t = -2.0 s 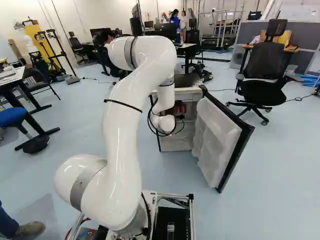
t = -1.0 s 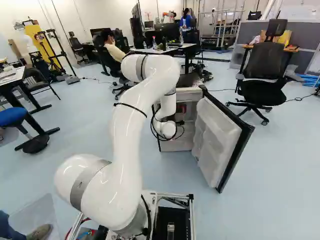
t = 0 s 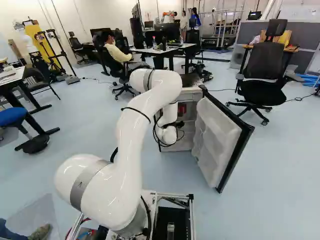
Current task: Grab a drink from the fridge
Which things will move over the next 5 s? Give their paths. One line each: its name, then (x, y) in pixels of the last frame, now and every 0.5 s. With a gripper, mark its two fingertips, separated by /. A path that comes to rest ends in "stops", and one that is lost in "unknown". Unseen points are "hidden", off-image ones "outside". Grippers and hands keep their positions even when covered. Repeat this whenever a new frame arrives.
gripper: (166, 121)/(182, 121) (168, 120)/(182, 120) (169, 119)/(182, 119) (169, 117)/(182, 117) (169, 116)/(182, 116) (169, 115)/(182, 115) stops

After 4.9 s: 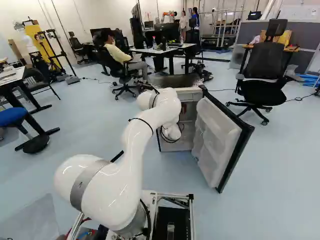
gripper: (167, 114)/(180, 114) (166, 113)/(179, 113) (166, 113)/(178, 113) (167, 112)/(177, 112) (169, 112)/(175, 112) (169, 111)/(175, 111) (169, 110)/(175, 110) (169, 110)/(175, 110) (171, 110)/(178, 110) (173, 109)/(180, 109) (174, 109)/(182, 109)

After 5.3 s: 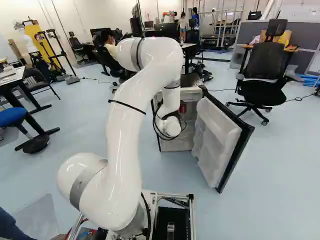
red soda can: (179, 107) (178, 106) (176, 107) (174, 106) (171, 105) (169, 103) (167, 101) (166, 98) (164, 90) (164, 84) (168, 81)
gripper: (175, 109)/(182, 109) (174, 109)/(182, 109) (172, 109)/(180, 109) (170, 108)/(178, 108) (167, 107)/(176, 106) (164, 105)/(173, 104) (162, 103)/(171, 103) (161, 100)/(170, 99) (160, 92)/(169, 91) (160, 86)/(169, 85) (163, 83)/(172, 82)

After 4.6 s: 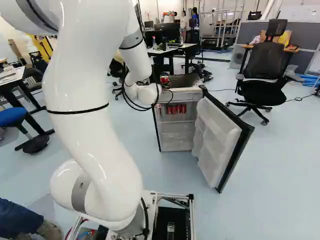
red soda can: (165, 83) (168, 81) (172, 80) (174, 80) (174, 81) (174, 82) (174, 82) (174, 82) hidden (174, 82) hidden
gripper: (160, 85)/(169, 84) (164, 83)/(173, 82) (168, 81)/(176, 81) (170, 81)/(178, 81) (170, 82)/(178, 82) (168, 83)/(181, 82) (166, 83)/(182, 82) (168, 85)/(185, 84) (175, 86)/(191, 87) (186, 86)/(202, 89) (196, 86)/(210, 90)

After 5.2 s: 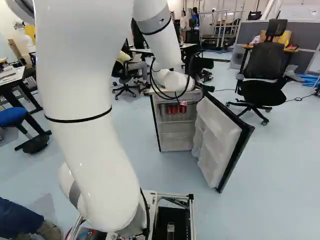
gripper: (200, 86)/(214, 90) (209, 86)/(221, 91) (217, 88)/(227, 94) (223, 90)/(231, 97) (229, 92)/(235, 99) (235, 94)/(238, 102) (241, 95)/(243, 104) (245, 97)/(246, 105) (246, 101)/(248, 109) (244, 108)/(246, 114) (242, 114)/(244, 118)

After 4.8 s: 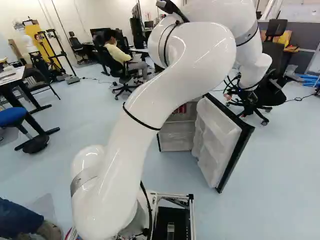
black mini fridge door with white lining: (219, 139) (219, 139) (219, 139) (219, 139) (218, 139) (215, 140) (209, 140) (201, 141) (194, 140) (189, 139) (186, 138)
gripper: (242, 113)/(245, 118) (241, 116)/(243, 118) (240, 118)/(243, 119) (239, 118)/(242, 120) (236, 119)/(239, 121) (234, 121)/(237, 123) (228, 123)/(230, 125) (222, 124)/(224, 125) (216, 124)/(218, 125) (210, 124)/(212, 125) (204, 123)/(207, 125)

